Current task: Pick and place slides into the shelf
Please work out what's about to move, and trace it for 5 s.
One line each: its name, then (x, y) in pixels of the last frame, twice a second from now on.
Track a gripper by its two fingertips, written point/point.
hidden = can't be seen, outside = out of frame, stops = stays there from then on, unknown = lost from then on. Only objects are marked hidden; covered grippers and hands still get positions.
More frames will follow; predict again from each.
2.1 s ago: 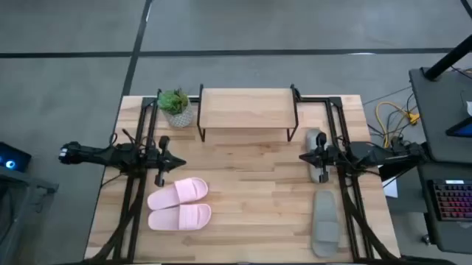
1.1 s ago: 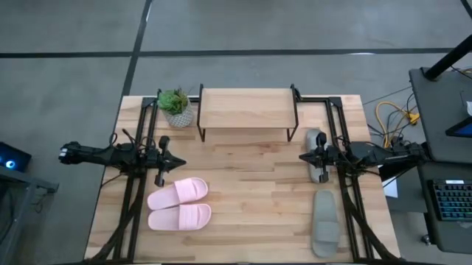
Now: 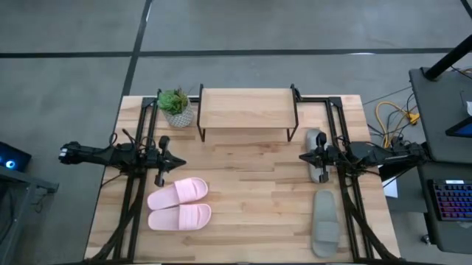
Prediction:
robot's left gripper: (185, 163)/(185, 163) (185, 163)/(185, 163) (185, 163)/(185, 163) (185, 162)/(185, 162) (183, 148)/(183, 154) (181, 142)/(182, 152) stops
robot's right gripper: (299, 157)/(299, 157) (299, 157)/(299, 157) (299, 156)/(299, 156) (299, 155)/(299, 155) (300, 147)/(301, 141) (294, 150)/(295, 142) (307, 150)/(311, 142) (313, 161)/(317, 150) (313, 156)/(316, 147) (315, 152)/(318, 144) (315, 148)/(318, 143)

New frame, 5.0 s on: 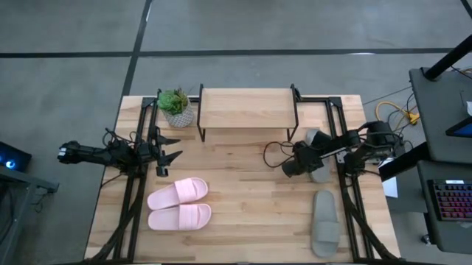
gray slide sandal: (317, 155) (318, 156) (317, 157) (309, 160) (298, 163) (280, 145) (274, 119) (277, 101) (278, 98) (280, 100) (281, 102)
robot's right gripper: (315, 148)/(318, 143) (317, 146)/(317, 146) (318, 146)/(318, 146) (312, 149)/(312, 149) (299, 153)/(299, 153) (282, 132)/(282, 132) (276, 104)/(276, 104) (279, 89)/(279, 89) (279, 87)/(279, 87) (280, 89)/(280, 89) (280, 91)/(280, 91)

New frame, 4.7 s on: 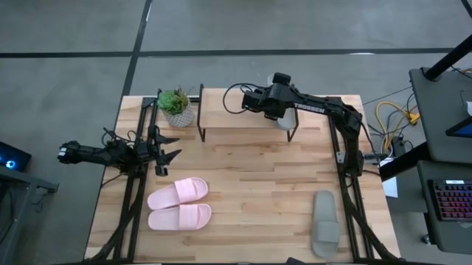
robot's right gripper: (280, 91)/(280, 91) (280, 91)/(280, 91) (279, 96)/(280, 92) (282, 100)/(283, 93) (267, 102)/(268, 94) (273, 101)/(272, 94) (274, 96)/(275, 93) (275, 93)/(275, 92) (279, 92)/(279, 92) (281, 93)/(281, 93) (280, 96)/(280, 96)

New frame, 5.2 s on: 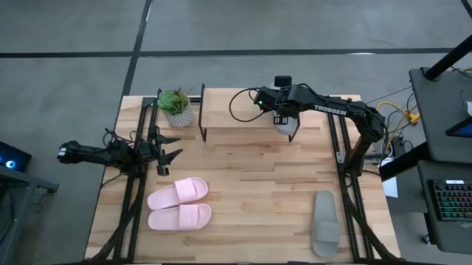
robot's right gripper: (280, 97)/(280, 97) (280, 100)/(280, 94) (279, 102)/(280, 94) (279, 120)/(281, 111) (287, 160)/(289, 150) (316, 195)/(319, 186) (321, 219)/(322, 212) (322, 228)/(323, 220) (322, 230)/(323, 222) (323, 234)/(324, 226) (323, 233)/(323, 233)

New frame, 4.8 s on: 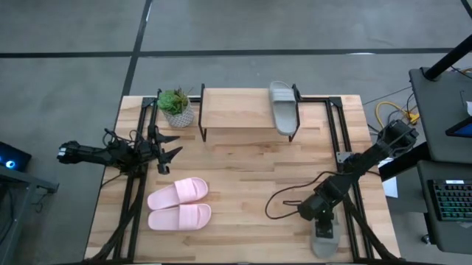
gray slide sandal: (325, 226) (313, 222) (285, 188) (279, 171) (273, 154) (268, 141) (266, 141) (264, 141) (258, 143) (251, 144) (248, 147)
robot's left gripper: (180, 138)/(183, 147) (180, 138)/(183, 147) (180, 139)/(183, 148) (183, 142)/(185, 153) (197, 143)/(199, 159) (220, 141)/(222, 157) (231, 141)/(233, 157) (235, 142)/(237, 150) (234, 143)/(234, 144) (223, 141)/(223, 142) (222, 141)/(222, 141)
robot's right gripper: (324, 233)/(324, 231) (309, 230)/(309, 230) (282, 198)/(282, 198) (275, 162)/(275, 162) (266, 151)/(266, 151) (257, 152)/(258, 152) (256, 152)/(256, 152) (254, 154)/(254, 154) (253, 155)/(254, 153) (259, 155)/(263, 146) (258, 162)/(258, 155)

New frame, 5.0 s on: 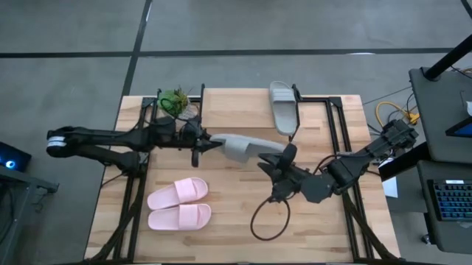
gray slide sandal: (248, 147) (254, 154) (260, 160) (264, 163) (265, 164) (265, 163) (263, 162) (259, 158) (254, 137) (254, 114) (253, 105)
robot's left gripper: (222, 141)/(222, 141) (226, 145)/(226, 146) (237, 150)/(237, 150) (238, 156)/(238, 156) (240, 155)/(240, 155) (240, 154)/(240, 156) (240, 143)/(237, 155) (221, 125)/(220, 140) (207, 120)/(208, 134) stops
robot's right gripper: (258, 162)/(258, 155) (259, 168)/(257, 164) (258, 169)/(254, 166) (261, 163)/(257, 162) (259, 167)/(256, 165) (258, 163)/(257, 163) (260, 157)/(260, 157) (262, 152)/(262, 152) (262, 123)/(262, 123) (262, 100)/(262, 100) (261, 91)/(261, 91)

